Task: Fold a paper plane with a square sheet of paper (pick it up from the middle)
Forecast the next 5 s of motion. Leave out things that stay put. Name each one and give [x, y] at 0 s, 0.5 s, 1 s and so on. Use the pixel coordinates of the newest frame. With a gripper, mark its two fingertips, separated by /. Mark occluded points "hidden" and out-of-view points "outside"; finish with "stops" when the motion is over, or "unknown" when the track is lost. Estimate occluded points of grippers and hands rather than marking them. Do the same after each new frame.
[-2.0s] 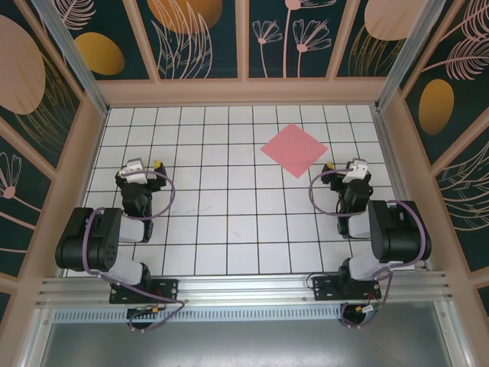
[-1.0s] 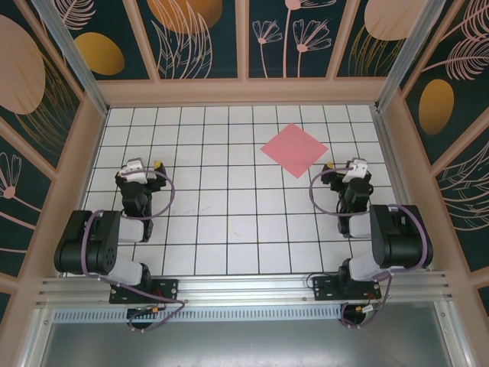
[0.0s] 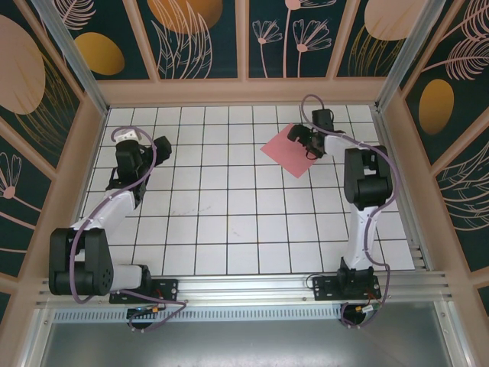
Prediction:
pink paper sheet: [294, 150] [287, 176] [281, 193] [284, 198] [292, 200] [301, 203] [303, 203] [303, 203] [286, 198] [263, 187] [261, 187]
robot's left gripper: [139, 151]/[162, 140] [140, 153]/[163, 142] [141, 154]/[164, 143] [146, 156]/[167, 144] [148, 158]/[169, 146] [152, 160]/[172, 148] [153, 161]/[173, 149] [153, 161]/[173, 149] [154, 162]/[174, 151] [179, 176]/[194, 165] [211, 184]/[223, 175]
robot's right gripper: [293, 136]/[312, 147] [292, 147]/[310, 160] [278, 176]/[299, 188] [259, 162]/[279, 169] [291, 167]/[311, 178] [289, 183]/[315, 185] [289, 203]/[315, 202] [289, 205]/[312, 204] [291, 204]/[306, 204] [258, 181]/[263, 184] [259, 183]/[270, 189]

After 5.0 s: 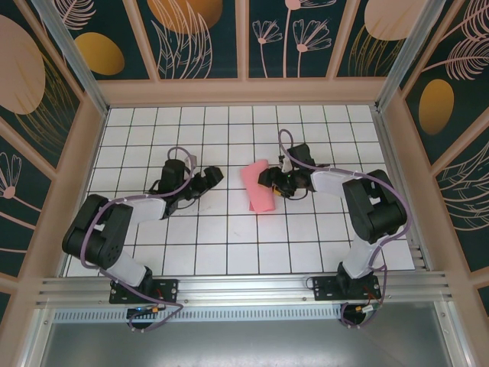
robot's left gripper: [210, 184]/[223, 175] [228, 185]/[238, 178] [232, 180]/[242, 173] [237, 179]/[245, 174] [245, 179]/[249, 176] [248, 179]/[251, 177] [254, 178]/[255, 177] [256, 181]/[256, 180] stops
robot's right gripper: [259, 183]/[270, 189] [267, 181]/[280, 188] [267, 181]/[280, 189] [265, 184]/[280, 191] [266, 185]/[281, 191] [266, 185]/[281, 191] [265, 185]/[281, 192] [265, 186]/[281, 192] [265, 185]/[280, 192] [269, 178]/[281, 185] [265, 176]/[266, 176]

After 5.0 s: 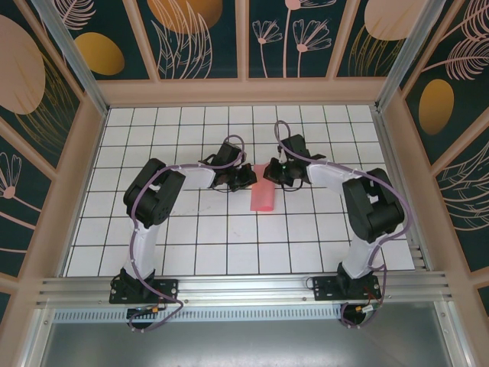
robot's right gripper: [265, 176]/[266, 177] [266, 183]/[267, 183] [280, 190]/[280, 190] [269, 172]/[269, 172] [281, 177]/[281, 178] [268, 168]/[268, 168] [281, 167]/[282, 168] [271, 176]/[272, 176] [269, 200]/[269, 200] [272, 208]/[273, 208] [267, 189]/[267, 190]

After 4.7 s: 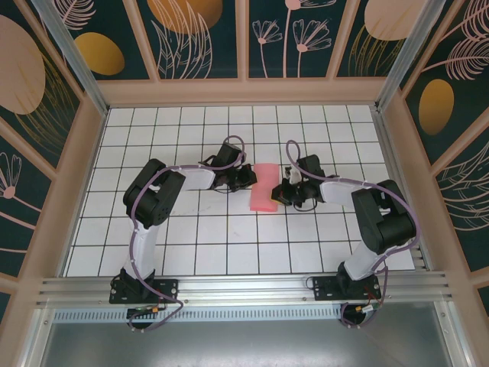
pink paper sheet: [264, 187] [264, 187] [264, 187] [264, 187] [264, 188] [260, 188] [257, 189] [252, 189] [247, 188] [254, 190] [261, 191]
robot's left gripper: [254, 182]/[254, 182] [254, 182]/[254, 182] [254, 182]/[254, 182] [254, 182]/[254, 182] [254, 182]/[254, 182] [245, 171]/[253, 169] [201, 161]/[224, 153] [189, 175]/[212, 164] [206, 176]/[220, 166] [229, 183]/[237, 177] [252, 195]/[253, 193]
robot's right gripper: [271, 198]/[271, 199] [267, 193]/[268, 193] [276, 206]/[277, 207] [268, 196]/[268, 196] [275, 210]/[276, 210] [273, 182]/[273, 182] [267, 186]/[267, 186] [247, 176]/[247, 176] [246, 169]/[247, 169] [277, 179]/[278, 179] [279, 179]/[279, 179]

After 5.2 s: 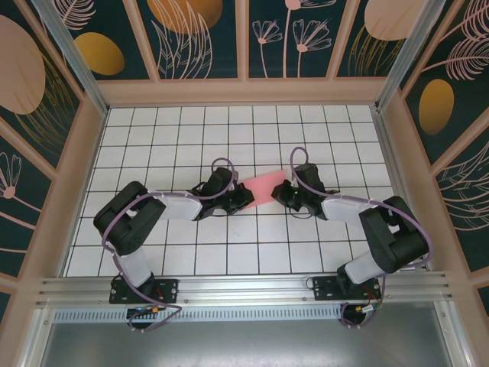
robot's right gripper: [273, 193]/[273, 194] [264, 202]/[265, 202] [262, 198]/[262, 198] [262, 199]/[262, 200] [261, 199]/[262, 200] [261, 200]/[261, 200] [262, 199]/[262, 199] [276, 195]/[276, 195] [276, 188]/[277, 188] [275, 194]/[275, 195] [294, 186]/[295, 186]

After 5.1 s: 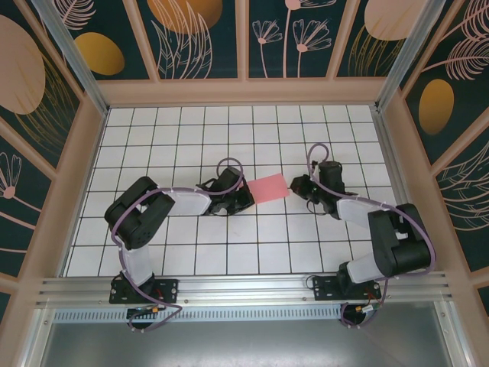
robot's left gripper: [251, 202]/[252, 202] [247, 199]/[248, 199] [252, 196]/[252, 196] [250, 199]/[251, 198] [243, 202]/[243, 202] [232, 204]/[232, 203] [215, 201]/[217, 199] [191, 184]/[206, 173] [180, 176]/[202, 164] [183, 162]/[206, 152] [193, 166]/[215, 157]
robot's right gripper: [292, 184]/[292, 184] [270, 193]/[270, 193] [270, 195]/[271, 195] [270, 195]/[270, 195] [270, 195]/[270, 195] [270, 195]/[270, 195] [272, 192]/[273, 193] [244, 174]/[250, 176] [230, 184]/[237, 185] [235, 193]/[247, 194] [261, 177]/[275, 185]

